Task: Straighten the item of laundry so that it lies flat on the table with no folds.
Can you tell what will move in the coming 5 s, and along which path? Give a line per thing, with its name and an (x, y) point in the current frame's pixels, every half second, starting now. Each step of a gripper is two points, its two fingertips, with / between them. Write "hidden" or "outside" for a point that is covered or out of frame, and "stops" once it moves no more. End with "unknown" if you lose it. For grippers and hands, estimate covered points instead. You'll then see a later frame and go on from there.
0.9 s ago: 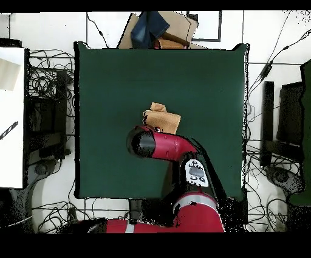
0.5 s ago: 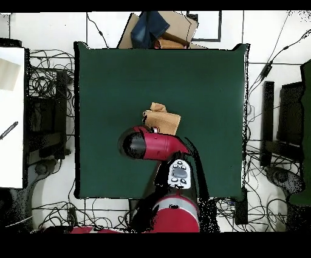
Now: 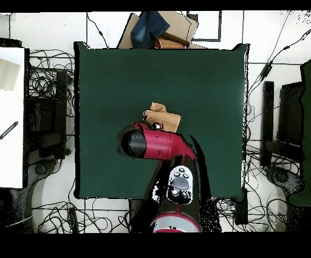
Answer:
gripper: (148, 124)/(158, 124) (155, 121)/(165, 121) (168, 123)/(177, 124) (171, 125)/(180, 125) (166, 123)/(175, 124) (168, 122)/(174, 122) (169, 121)/(169, 121) (169, 121)/(169, 121) (169, 121)/(169, 121) (168, 120)/(173, 120) (168, 120)/(175, 120)

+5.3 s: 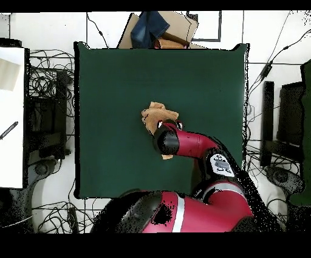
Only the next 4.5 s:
tan towel: (161, 128) (161, 128) (161, 128) (158, 126) (154, 123) (150, 121) (148, 120) (146, 119) (145, 118) (147, 117)
gripper: (168, 120)/(176, 120) (168, 120)/(176, 120) (168, 120)/(176, 120) (166, 119)/(174, 119) (158, 115)/(166, 115) (153, 112)/(162, 112) (151, 111)/(160, 111) (147, 112)/(156, 111) (146, 109)/(154, 108) (150, 102)/(158, 102)

